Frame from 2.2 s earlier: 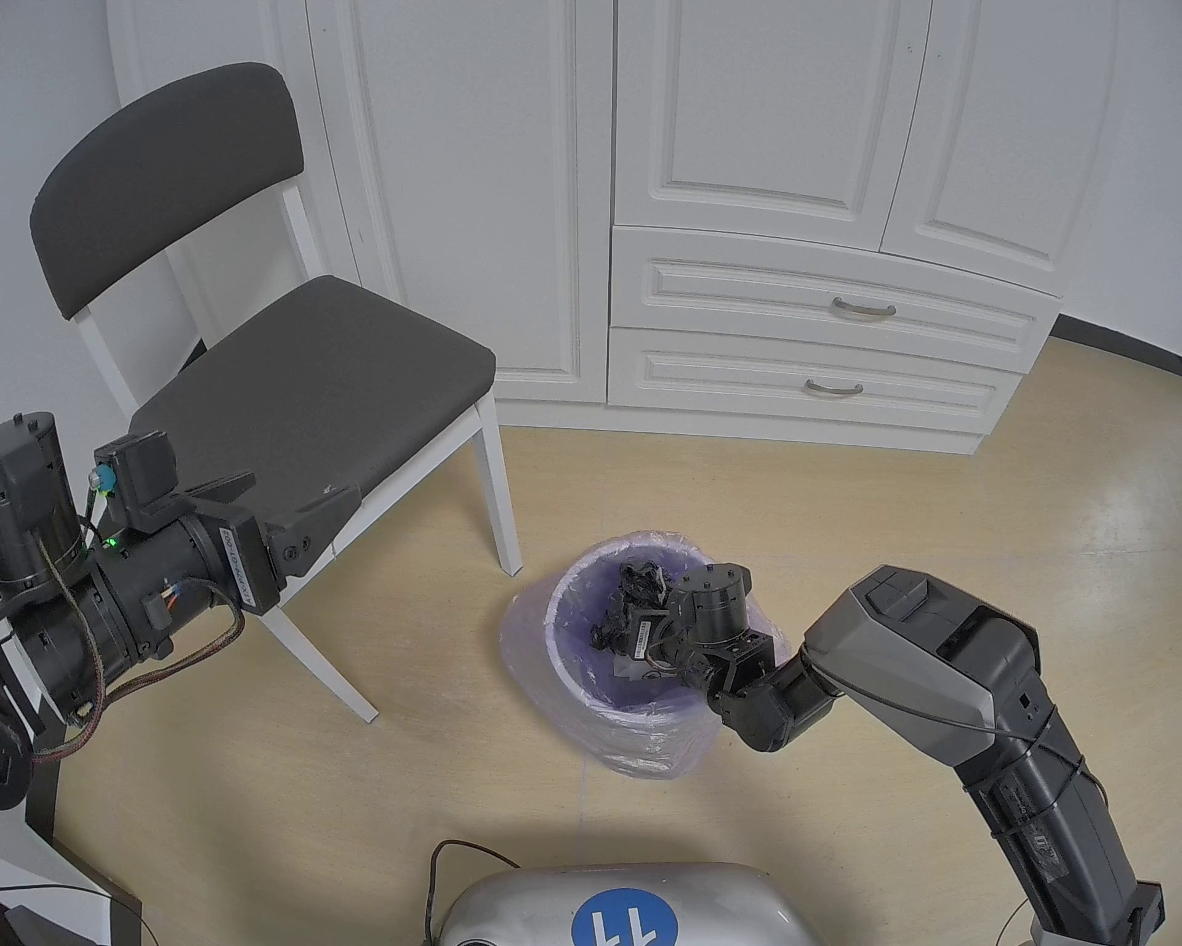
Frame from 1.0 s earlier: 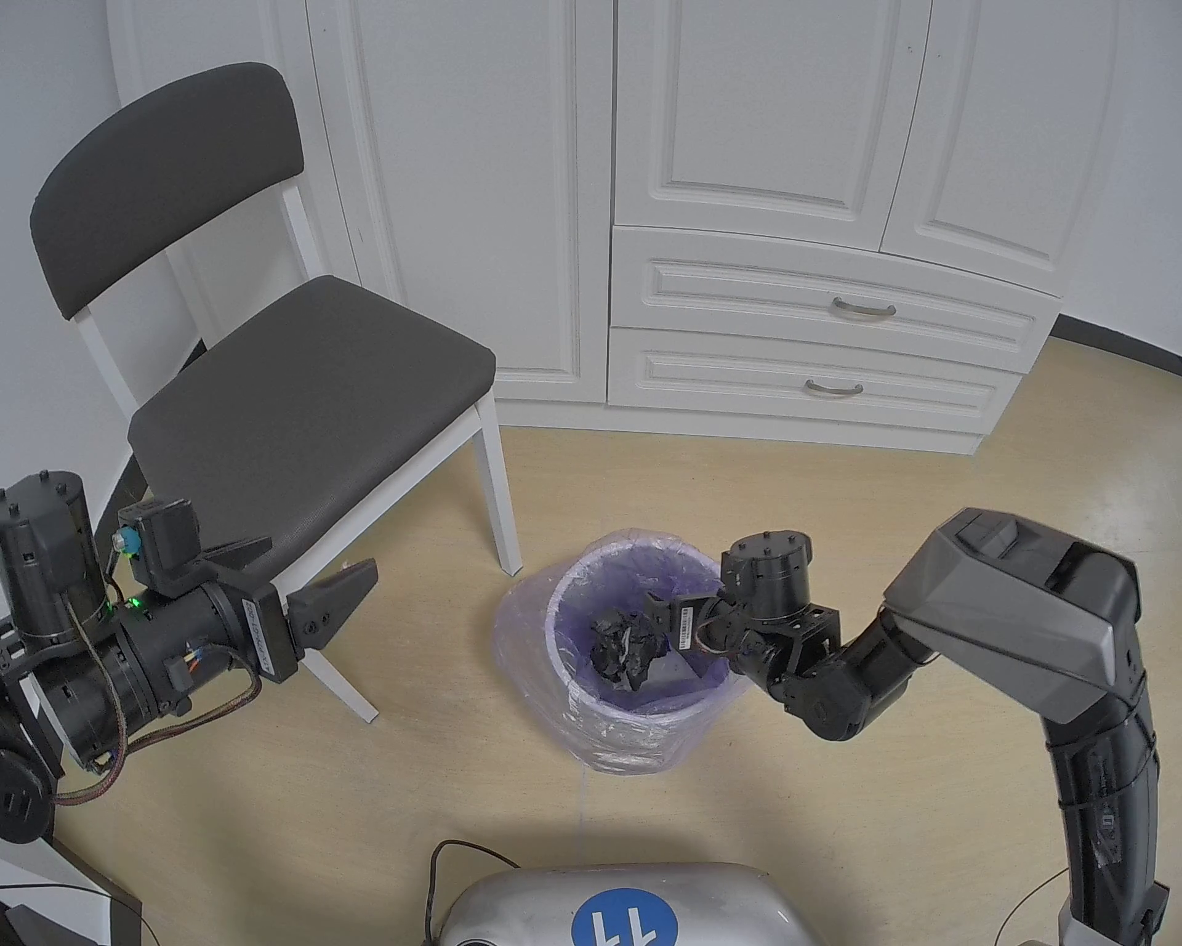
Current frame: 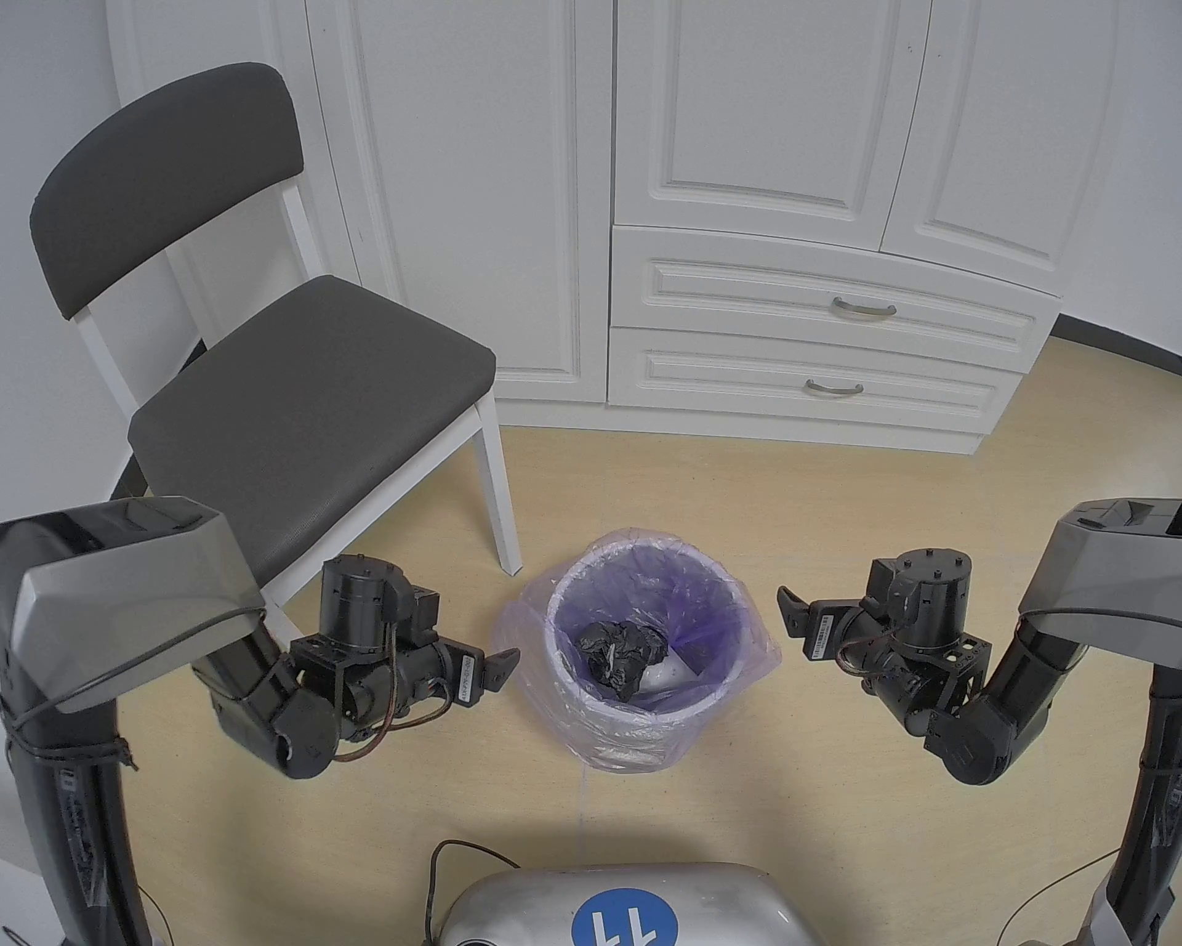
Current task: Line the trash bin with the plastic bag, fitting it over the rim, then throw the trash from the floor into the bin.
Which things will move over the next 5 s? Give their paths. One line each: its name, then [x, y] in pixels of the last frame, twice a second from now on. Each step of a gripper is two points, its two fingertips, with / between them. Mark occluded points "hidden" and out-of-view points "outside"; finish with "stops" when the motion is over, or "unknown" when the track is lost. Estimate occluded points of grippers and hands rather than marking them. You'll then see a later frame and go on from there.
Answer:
robot's left gripper: [429, 625]/[512, 652] [450, 605]/[523, 624] [467, 611]/[534, 631] [482, 623]/[546, 644] [478, 630]/[540, 652] [445, 654]/[512, 682] [419, 597]/[501, 631] [367, 515]/[461, 536] [252, 396]/[346, 386] [227, 385]/[320, 369] [157, 383]/[244, 369]
robot's right gripper: [785, 591]/[868, 590] [802, 603]/[881, 604] [800, 591]/[877, 594] [798, 598]/[873, 600] [795, 608]/[870, 609] [797, 610]/[873, 610] [807, 606]/[886, 597] [828, 605]/[906, 592] [861, 467]/[940, 475] [878, 385]/[960, 407] [977, 405]/[1057, 414]

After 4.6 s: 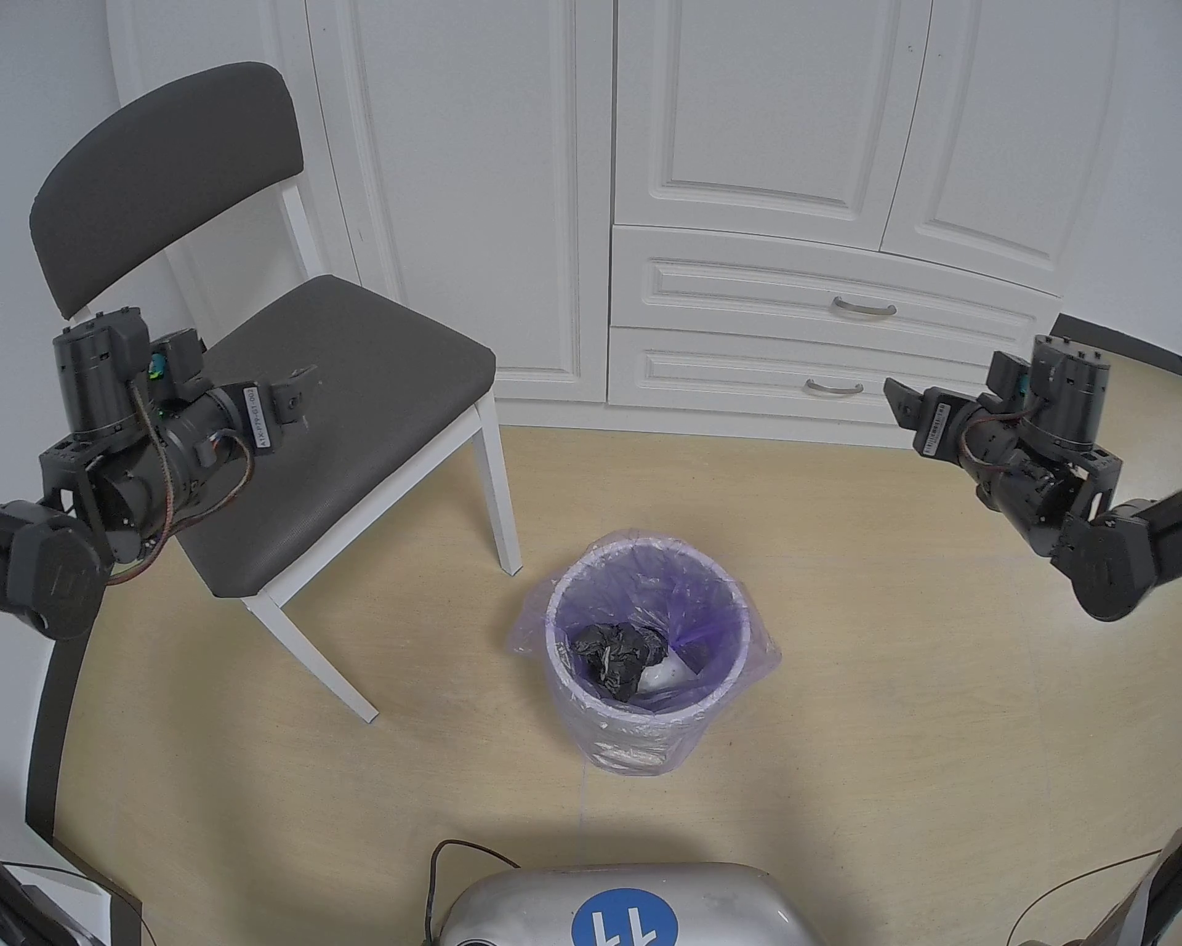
robot's left gripper: [214, 390]/[307, 373] [138, 376]/[225, 360] [41, 350]/[121, 324] outside outside outside outside outside/[50, 769] [24, 781]/[94, 801] [52, 794]/[138, 837] [53, 794]/[138, 838]
robot's right gripper: [894, 386]/[977, 406] [999, 391]/[1078, 403] [1140, 319]/outside outside outside outside outside [1170, 736]/outside [1127, 777]/outside [1127, 778]/outside [1103, 804]/[1167, 750]

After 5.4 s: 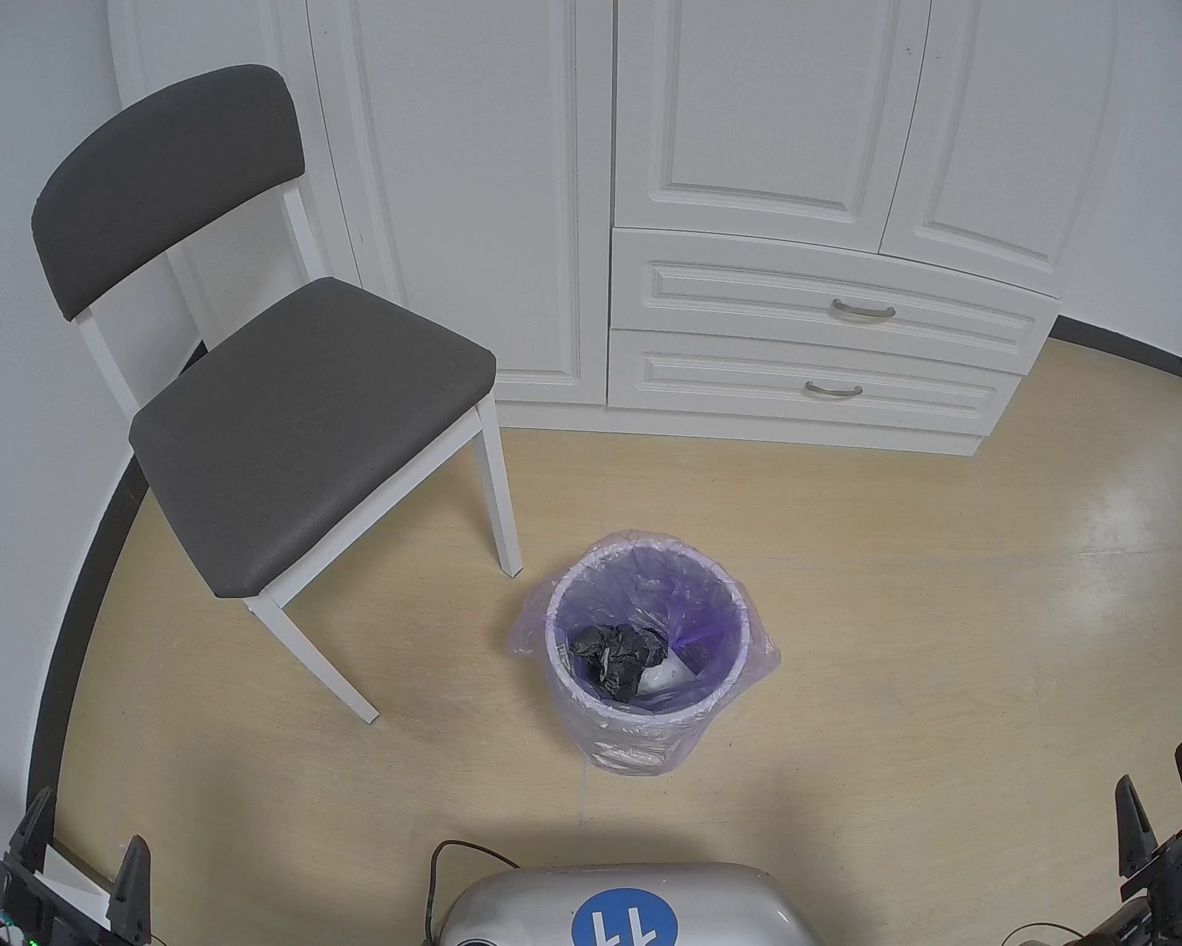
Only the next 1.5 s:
robot's right gripper: [1124, 780]/[1179, 749] [1112, 793]/[1174, 754] [1099, 807]/[1162, 764] unknown

